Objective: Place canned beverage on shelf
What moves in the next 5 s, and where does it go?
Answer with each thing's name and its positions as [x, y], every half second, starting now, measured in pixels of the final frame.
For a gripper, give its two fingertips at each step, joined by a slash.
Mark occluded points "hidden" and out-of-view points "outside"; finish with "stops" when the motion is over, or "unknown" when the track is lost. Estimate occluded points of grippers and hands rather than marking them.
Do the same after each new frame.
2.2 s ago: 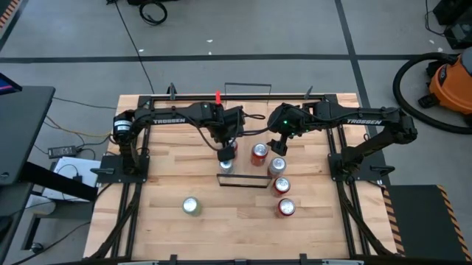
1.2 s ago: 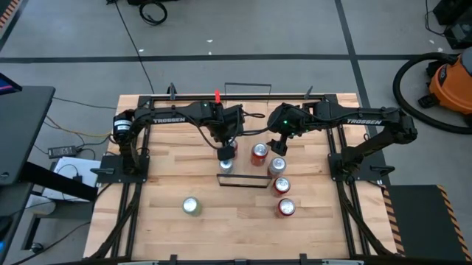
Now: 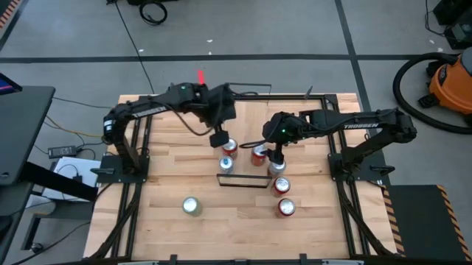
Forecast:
robot's left gripper: [225, 120]/[228, 139] [223, 110]/[228, 130] [225, 118]/[230, 137] [218, 111]/[224, 130] [214, 108]/[222, 127] stops
robot's right gripper: [261, 153]/[264, 134] [258, 153]/[261, 135] [258, 155]/[261, 137] [257, 151]/[260, 133] [258, 157]/[260, 137] [260, 161]/[262, 142] [260, 157]/[260, 141] [257, 155]/[258, 139] stops

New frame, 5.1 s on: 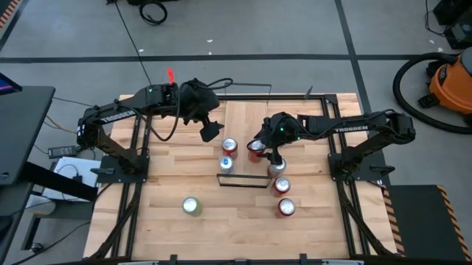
red soda can: [280, 187] [280, 187] [280, 187] [280, 187] [280, 187] [280, 187] [280, 187] [280, 187] [282, 185] [287, 181] [291, 178]
robot's right gripper: [257, 156]/[254, 138] [256, 155]/[254, 136] [263, 151]/[263, 132] [274, 163]/[275, 144] [283, 180]/[280, 161] [283, 190]/[277, 170] [284, 193]/[280, 175] [281, 194]/[278, 176] [280, 195]/[279, 178] [279, 195]/[279, 178] [287, 190]/[287, 174]

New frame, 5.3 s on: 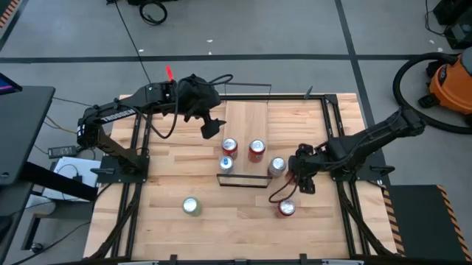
red soda can: [294, 175] [292, 157] [290, 139] [274, 131] [264, 131] [260, 132] stops
robot's left gripper: [219, 102]/[226, 122] [221, 101]/[228, 121] [222, 106]/[228, 124] [222, 108]/[229, 126] [218, 111]/[225, 129] [210, 117]/[217, 135] stops
robot's right gripper: [294, 182]/[294, 166] [293, 162]/[297, 147] [287, 145]/[291, 131] [275, 135]/[278, 121] [262, 136]/[262, 122] [258, 140]/[257, 125] [258, 140]/[256, 125] [258, 141]/[256, 126] [259, 141]/[257, 126] [264, 142]/[263, 126] [275, 140]/[275, 124]

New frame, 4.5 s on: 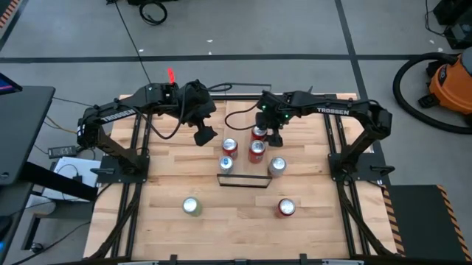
robot's left gripper: [210, 117]/[217, 135] [213, 116]/[219, 134] [223, 109]/[228, 128] [227, 109]/[230, 130] [226, 102]/[231, 123] [225, 103]/[230, 124] [225, 103]/[230, 123] [224, 105]/[229, 125] [225, 108]/[228, 129] stops
robot's right gripper: [264, 142]/[263, 126] [275, 140]/[275, 124] [281, 163]/[279, 146] [288, 179]/[288, 162] [288, 205]/[284, 186] [287, 216]/[286, 197] [283, 212]/[291, 196] [280, 212]/[289, 195] [282, 215]/[289, 199] [280, 215]/[285, 199] [296, 201]/[296, 185]

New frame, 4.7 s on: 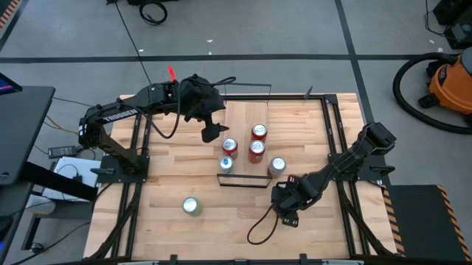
red soda can: hidden hidden hidden [287, 121] [270, 111] [250, 105] [238, 117] [233, 128] stops
robot's left gripper: [225, 108]/[229, 129] [225, 109]/[229, 129] [224, 109]/[230, 128] [225, 113]/[232, 130] [224, 114]/[231, 130] [207, 116]/[214, 133] [192, 107]/[200, 124] stops
robot's right gripper: [285, 213]/[288, 197] [301, 189]/[301, 173] [299, 151]/[302, 135] [287, 128]/[291, 114] [269, 117]/[272, 102] [250, 111]/[252, 97] [237, 124]/[237, 110] [234, 136]/[234, 122] stops

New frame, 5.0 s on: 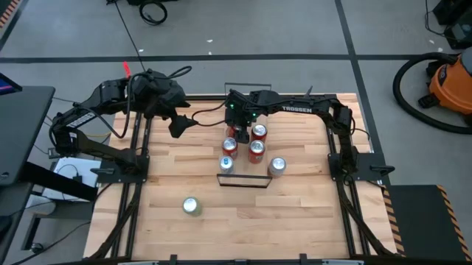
robot's right gripper: [234, 137]/[234, 123] [234, 137]/[235, 122] [235, 137]/[236, 121] [237, 135]/[238, 119] [243, 134]/[245, 117] [252, 131]/[254, 114] [257, 135]/[260, 118] [257, 139]/[260, 123] [257, 134]/[258, 120] [258, 133]/[258, 119] [261, 138]/[261, 122]

